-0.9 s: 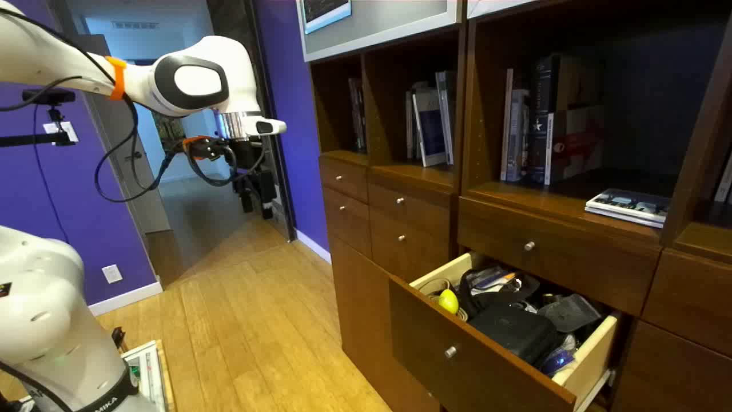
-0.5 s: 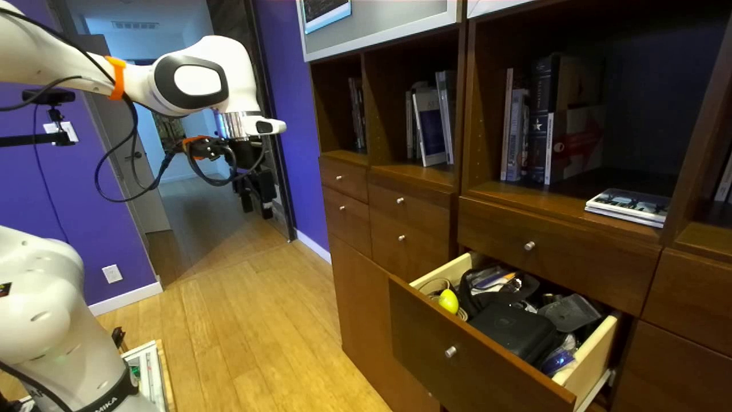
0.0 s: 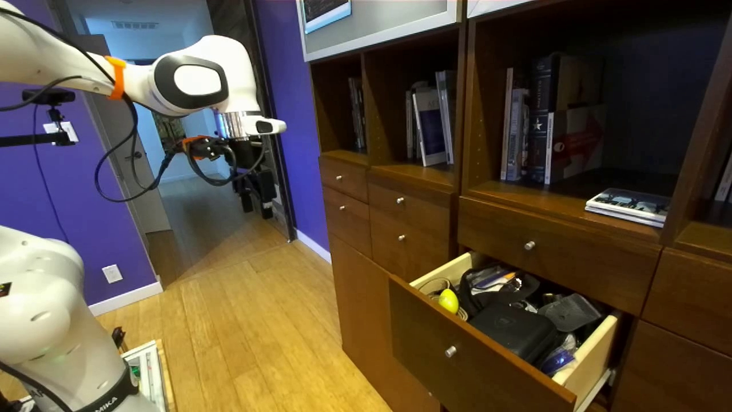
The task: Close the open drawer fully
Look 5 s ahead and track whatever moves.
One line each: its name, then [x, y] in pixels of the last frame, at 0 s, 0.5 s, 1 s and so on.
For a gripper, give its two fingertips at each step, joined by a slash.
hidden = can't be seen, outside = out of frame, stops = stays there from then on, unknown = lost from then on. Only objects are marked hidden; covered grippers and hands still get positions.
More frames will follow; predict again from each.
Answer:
gripper: [269, 218]/[251, 212] [269, 218]/[251, 212] [272, 218]/[254, 212] [323, 244]/[302, 236] [374, 282]/[345, 272] [382, 284]/[352, 273] [406, 303]/[376, 288] [434, 343]/[402, 319] [459, 365]/[426, 335] [477, 355]/[441, 328] [490, 337]/[452, 315]

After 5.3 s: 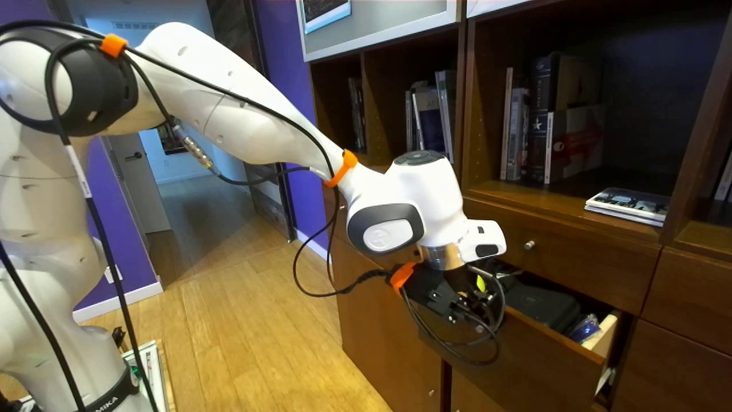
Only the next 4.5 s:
brown wooden drawer: [515, 335] [518, 335] [526, 332] [533, 326] stops
gripper: [490, 337]/[453, 315] [492, 330]/[455, 310] [506, 321]/[470, 301] [517, 314]/[480, 295] [523, 305]/[486, 288] [523, 330]/[485, 309] [493, 356]/[458, 326] [470, 344]/[440, 314] [420, 294]/[399, 272] [388, 249]/[378, 232]

